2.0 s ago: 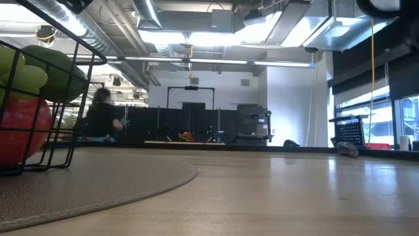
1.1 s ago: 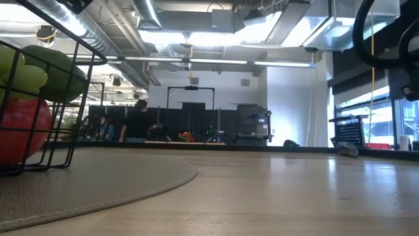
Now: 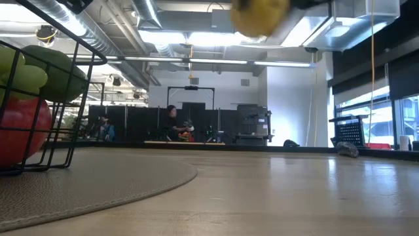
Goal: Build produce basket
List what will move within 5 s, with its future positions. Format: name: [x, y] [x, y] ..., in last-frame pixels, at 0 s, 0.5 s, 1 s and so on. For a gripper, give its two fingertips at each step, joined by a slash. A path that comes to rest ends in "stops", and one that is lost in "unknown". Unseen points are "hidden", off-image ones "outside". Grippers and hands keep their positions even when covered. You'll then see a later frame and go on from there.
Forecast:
robot's left gripper: [80, 2]/outside outside outside outside outside outside outside outside [108, 4]/outside [123, 30]/[122, 27] [133, 39]/[134, 37]
robot's right gripper: [251, 21]/[273, 38] outside outside outside outside/[10, 22] outside/[11, 5] outside/[128, 1] [211, 37]/[232, 44] [252, 89]/[270, 87] [298, 120]/[313, 113] [315, 115]/[334, 112]

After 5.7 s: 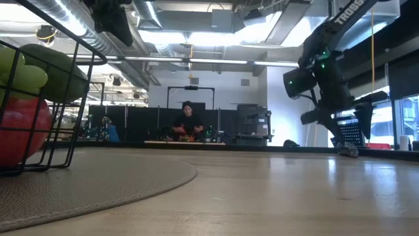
dark purple eggplant: [347, 149] [347, 149] [347, 150] [343, 150] [295, 130] [236, 76] [186, 28] [162, 16] [162, 16] [164, 17] [158, 15]
robot's left gripper: [132, 44]/[132, 42] [132, 43]/[133, 41] [132, 43]/[133, 41] [131, 44]/[132, 42] [131, 44]/[132, 42] [132, 43]/[132, 42] [132, 42]/[132, 40] [132, 21]/[129, 17] [131, 18]/[129, 13] [131, 19]/[129, 14] outside
robot's right gripper: [344, 145]/[368, 139] [343, 153]/[366, 148] [344, 158]/[363, 155] [351, 157]/[354, 156] [309, 141]/[311, 141] [248, 92]/[249, 92] [191, 28]/[193, 30] [178, 33]/[179, 34] [179, 34]/[180, 35] [180, 36]/[181, 37] [163, 26]/[165, 27]

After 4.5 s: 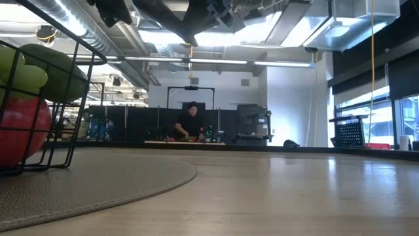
dark purple eggplant: [164, 17] [158, 15] [155, 13] [154, 12] [153, 10] [152, 8] hidden hidden hidden hidden hidden
robot's left gripper: [131, 19]/[129, 14] outside outside outside outside outside outside outside outside outside outside
robot's right gripper: [180, 36]/[181, 37] [163, 26]/[165, 27] [154, 18]/[156, 20] [154, 19]/[156, 21] [154, 19]/[156, 21] [155, 20]/[157, 21] outside outside outside stops

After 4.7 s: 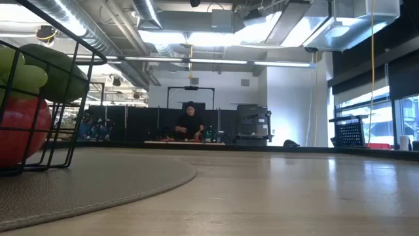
robot's left gripper: outside outside outside outside outside [47, 30]/[50, 23] [39, 43]/[46, 39] [23, 79]/[32, 77] [30, 85]/[39, 83] [34, 85]/[45, 83] [60, 92]/[78, 87]
robot's right gripper: outside outside outside outside outside outside [170, 18]/[175, 27] [182, 38]/[187, 46] stops

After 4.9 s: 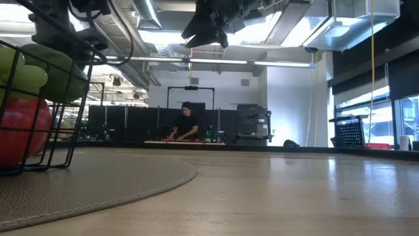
dark purple eggplant: hidden hidden hidden hidden hidden hidden [65, 105] [66, 42] [67, 5] hidden hidden
robot's left gripper: [53, 90]/[70, 86] [48, 112]/[66, 110] [31, 128]/[49, 130] [26, 138]/[44, 140] [32, 139]/[44, 140] [33, 139]/[43, 140] [71, 112]/[78, 110] [113, 46]/[116, 38] outside outside outside
robot's right gripper: [182, 38]/[187, 46] [182, 38]/[187, 46] [182, 37]/[186, 45] [181, 37]/[186, 44] [181, 37]/[186, 44] [181, 37]/[186, 44] [181, 37]/[186, 44] [181, 37]/[186, 44] [177, 24]/[180, 34] outside/[173, 13] outside/[171, 5]

